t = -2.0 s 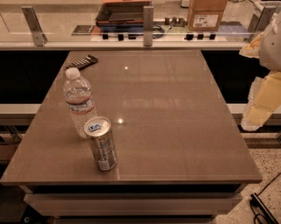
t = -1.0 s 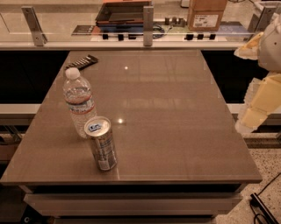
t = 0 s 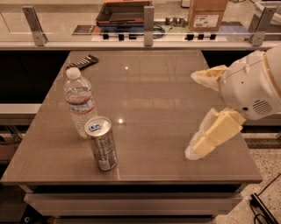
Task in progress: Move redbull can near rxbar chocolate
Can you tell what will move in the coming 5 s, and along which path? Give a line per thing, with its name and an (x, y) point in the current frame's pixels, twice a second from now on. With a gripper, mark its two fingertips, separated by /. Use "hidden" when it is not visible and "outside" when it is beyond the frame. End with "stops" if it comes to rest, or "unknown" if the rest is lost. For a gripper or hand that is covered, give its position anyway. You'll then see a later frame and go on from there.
robot gripper: (192, 76)/(189, 155) (171, 80)/(172, 161) (150, 84)/(156, 166) (148, 85)/(153, 166) (142, 89)/(146, 168) (130, 97)/(133, 176) (119, 106)/(120, 184) (110, 107)/(110, 187) (104, 106)/(102, 185) (97, 116)/(94, 171) (94, 126)/(88, 157)

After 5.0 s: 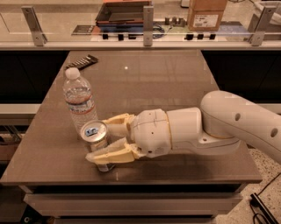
silver Red Bull can: (99, 146) (98, 147) (97, 147) (103, 134) (112, 118) (127, 99) (137, 77) (130, 60) (118, 51) (107, 48) (99, 45)
robot gripper: (94, 126)/(88, 157) (92, 127)/(87, 157) (91, 127)/(86, 157) (98, 114)/(93, 143) (107, 98)/(101, 126) (123, 79)/(117, 104) (132, 57)/(126, 80) (126, 42)/(119, 62) (113, 35)/(106, 53) (103, 33)/(96, 49) (95, 31)/(89, 45)

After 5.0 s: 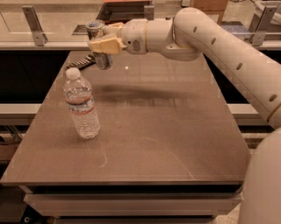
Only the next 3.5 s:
silver Red Bull can: (99, 45) (93, 46) (90, 49) (91, 52) (92, 55) stops
robot gripper: (95, 31)/(89, 45) (89, 33)/(83, 46) (86, 37)/(80, 49) (87, 40)/(81, 51) (88, 43)/(82, 53) (89, 45)/(82, 55) stops

